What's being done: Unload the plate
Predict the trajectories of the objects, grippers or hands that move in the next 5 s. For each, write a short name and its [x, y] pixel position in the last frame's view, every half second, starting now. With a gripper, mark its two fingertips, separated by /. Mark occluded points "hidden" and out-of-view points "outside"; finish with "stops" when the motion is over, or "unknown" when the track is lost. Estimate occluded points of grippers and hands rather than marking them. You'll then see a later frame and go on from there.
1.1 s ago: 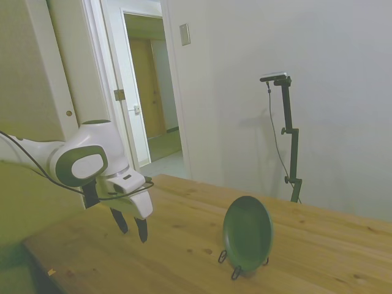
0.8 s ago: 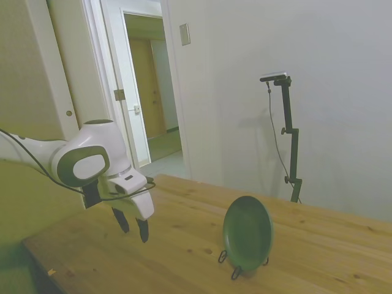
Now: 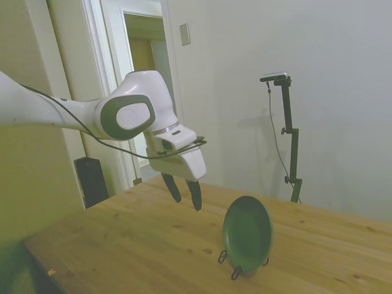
green plate: [248, 234] [248, 234] [248, 234] [248, 234] [248, 234] [248, 234] [248, 234] [245, 230] [240, 225] [236, 220] [233, 208]
black wire plate stand: [246, 248] [246, 248] [246, 248] [246, 248] [246, 248] [246, 248] [246, 248] [241, 246] [235, 243] [229, 240] [231, 243]
gripper: [201, 205]/[183, 198] [216, 195]/[194, 191] [247, 183]/[218, 184] [274, 186]/[242, 192] [279, 197]/[248, 205] [280, 202]/[250, 210] [281, 202]/[252, 208] [277, 203]/[255, 208] [263, 203]/[254, 205] [257, 200]/[256, 200] [253, 189]/[253, 189]

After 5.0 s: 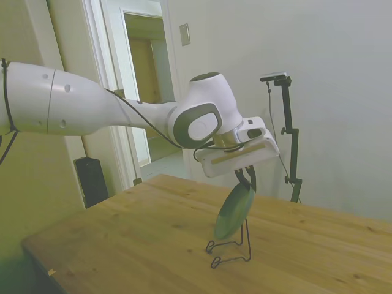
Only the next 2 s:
green plate: [235, 210] [217, 189] [206, 208] [202, 214] [203, 216]
gripper: [254, 190]/[254, 190] [235, 174]/[235, 174] [223, 202]/[223, 202] [221, 220]/[221, 220] [222, 219]/[221, 218]

